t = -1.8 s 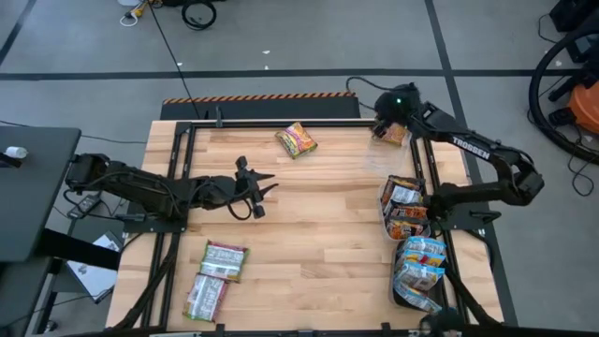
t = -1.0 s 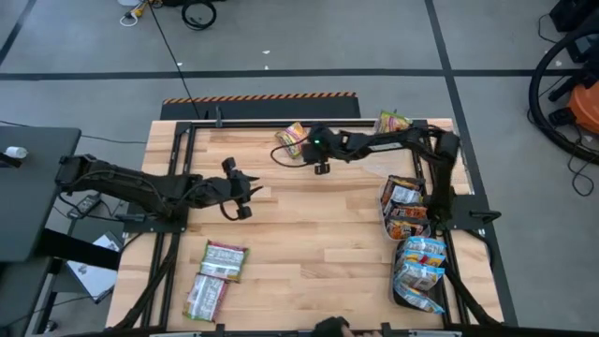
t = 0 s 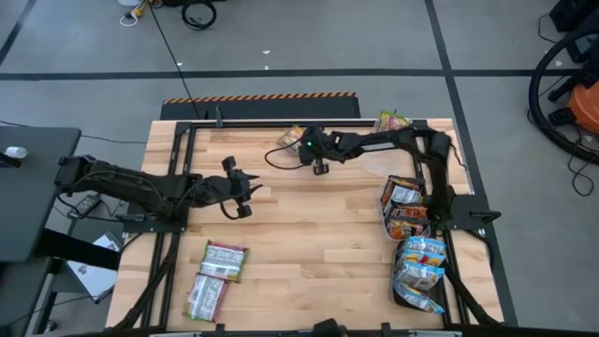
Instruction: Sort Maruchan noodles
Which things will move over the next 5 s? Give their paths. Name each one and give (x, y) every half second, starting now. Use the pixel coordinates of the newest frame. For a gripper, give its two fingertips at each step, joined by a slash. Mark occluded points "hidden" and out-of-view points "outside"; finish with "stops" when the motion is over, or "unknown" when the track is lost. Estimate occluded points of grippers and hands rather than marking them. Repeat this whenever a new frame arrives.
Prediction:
green and orange Maruchan noodle packet: (392, 124) (393, 136) (393, 147) (398, 143) (399, 139) (394, 150) (391, 157) (388, 158) (386, 159) hidden hidden
green and pink Maruchan noodle packet: (293, 140) (333, 144) (374, 147) (389, 140) (392, 139) (393, 142) (392, 139) hidden hidden hidden hidden
robot's left gripper: (259, 177)/(262, 185) (270, 183)/(271, 192) (273, 200)/(273, 209) (272, 202)/(272, 211) (272, 195)/(272, 203) (270, 195)/(270, 204) (270, 196)/(270, 205) (268, 220)/(266, 228) (267, 225)/(265, 234) (266, 227)/(264, 236) (270, 211)/(269, 220)
robot's right gripper: (309, 147)/(309, 147) (373, 136)/(373, 136) (392, 155)/(393, 154) (395, 145)/(395, 145) (397, 130)/(398, 128) (390, 123)/(394, 117) (381, 165)/(386, 160) (380, 170)/(386, 169) (372, 173)/(379, 174) (373, 179)/(380, 180) (379, 166)/(379, 166)

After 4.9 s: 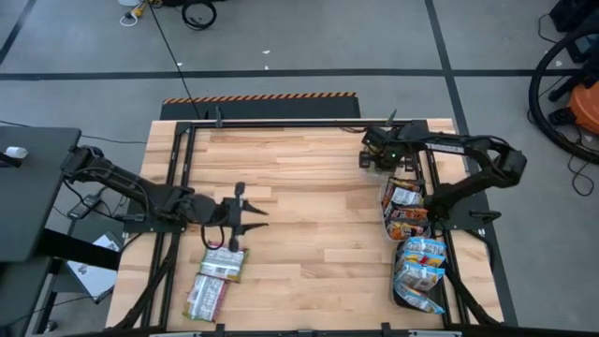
green and pink Maruchan noodle packet: (224, 261) (224, 261) (224, 261) (224, 262) (227, 261) (246, 253) (271, 236) (275, 223) stops
robot's left gripper: (269, 217)/(268, 226) (280, 183)/(281, 194) (248, 196)/(251, 205) (200, 251)/(210, 258) (193, 258)/(201, 265) (225, 258)/(226, 260) (258, 231)/(258, 231) (269, 207)/(269, 207) (256, 223)/(259, 227) (263, 236)/(264, 241) (260, 232)/(262, 238)
robot's right gripper: (379, 171)/(379, 171) (382, 148)/(382, 148) (363, 128)/(364, 128) (347, 159)/(351, 152) (347, 159)/(351, 152) (346, 154)/(350, 147) (329, 164)/(329, 152) (299, 195)/(297, 178) (281, 201)/(284, 190) (272, 203)/(274, 193) (271, 215)/(273, 208)

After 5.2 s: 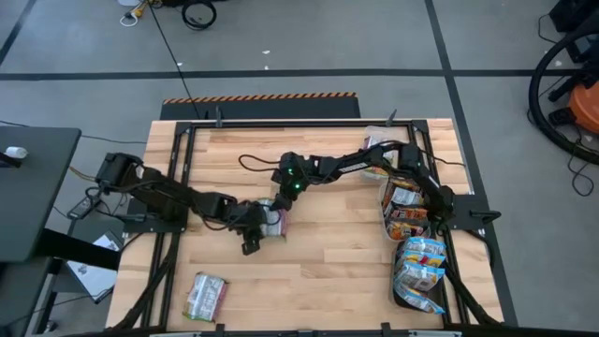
green and pink Maruchan noodle packet: (272, 218) (290, 189) (352, 120) (376, 130) (382, 139) stops
robot's left gripper: (260, 228)/(261, 234) (251, 222)/(252, 227) (264, 195)/(265, 200) (269, 177)/(269, 182) (267, 185)/(268, 189) (267, 184)/(268, 189) (268, 184)/(268, 188) (268, 184)/(268, 188) (268, 184)/(268, 189) (267, 192)/(266, 197) (266, 194)/(266, 199)
robot's right gripper: (270, 214)/(272, 209) (283, 183)/(284, 177) (351, 122)/(353, 113) (376, 128)/(377, 119) (381, 131)/(381, 120) (392, 131)/(393, 128) (397, 136)/(397, 136) (393, 134)/(394, 131) (379, 155)/(382, 146) (374, 163)/(376, 157) (372, 163)/(373, 160)

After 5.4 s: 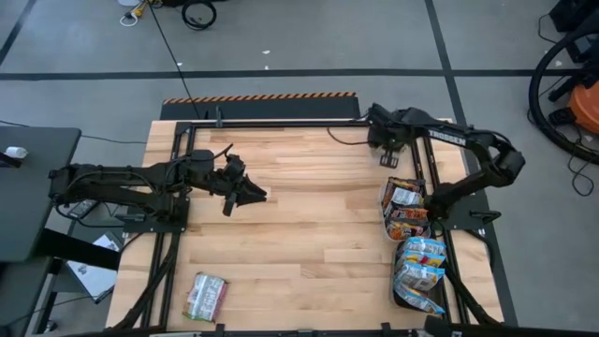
green and pink Maruchan noodle packet: (384, 139) (386, 139) (387, 139) (387, 139) (391, 140) (396, 144) (398, 146) (399, 144) (398, 141) stops
robot's left gripper: (266, 194)/(266, 199) (267, 192)/(266, 197) (266, 193)/(266, 198) (266, 193)/(266, 198) (266, 194)/(265, 199) (266, 194)/(265, 198) (266, 193)/(266, 198) (266, 193)/(266, 198) (266, 193)/(266, 198) (252, 213)/(252, 218) (208, 287)/(208, 293)
robot's right gripper: (389, 146)/(389, 146) (395, 128)/(395, 127) (397, 132)/(398, 129) (398, 130)/(401, 125) (395, 143)/(397, 133) (377, 145)/(377, 135) (379, 153)/(379, 145) (384, 146)/(384, 146) (389, 145)/(389, 145) (387, 144)/(388, 138) (384, 129)/(389, 117)

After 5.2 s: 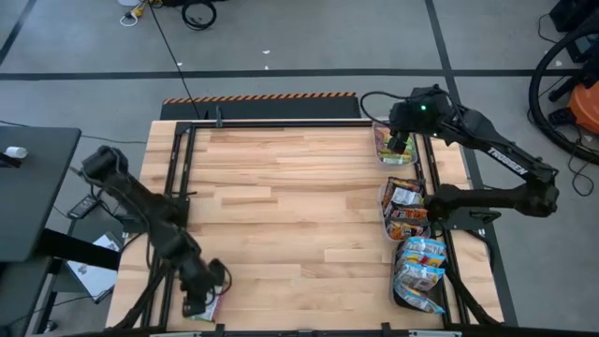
green and pink Maruchan noodle packet: (206, 298) (208, 294) (240, 261) (290, 207) (291, 205) (297, 204) (300, 204) (300, 202) (300, 199) (348, 154) (386, 125)
robot's left gripper: (199, 303)/(199, 310) (196, 304)/(198, 310) (233, 261)/(233, 267) (282, 191)/(284, 195) (259, 197)/(260, 203) (285, 212)/(286, 218) (272, 205)/(273, 211) (276, 202)/(277, 208) (276, 194)/(277, 200) (257, 174)/(257, 181) (257, 169)/(257, 176)
robot's right gripper: (383, 124)/(389, 113) (378, 125)/(383, 113) (361, 138)/(364, 125) (329, 183)/(328, 170) (304, 212)/(303, 200) (307, 230)/(306, 217) (304, 224)/(301, 214) (306, 221)/(304, 208) (301, 213)/(301, 212) (341, 161)/(341, 161) (385, 124)/(385, 124)

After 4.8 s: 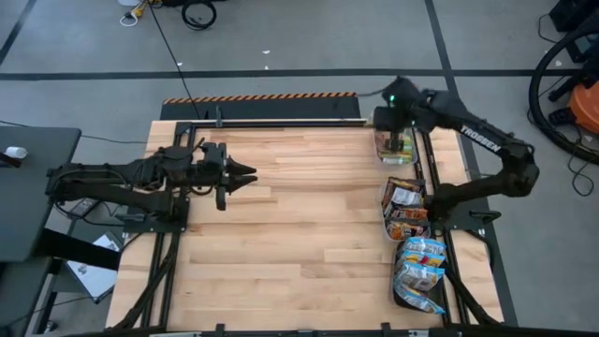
green and pink Maruchan noodle packet: (384, 120) (387, 128) (389, 130) (390, 131) (392, 131) (393, 132) (393, 132) hidden hidden hidden (397, 139)
robot's right gripper: (380, 125)/(380, 125) (386, 125)/(386, 125) (384, 123)/(386, 120) (383, 129)/(385, 125) (394, 128)/(395, 127) (402, 129)/(403, 129) (389, 131)/(391, 130) (381, 142)/(390, 141) (379, 140)/(388, 140) (385, 144)/(389, 144) (394, 137)/(394, 137)

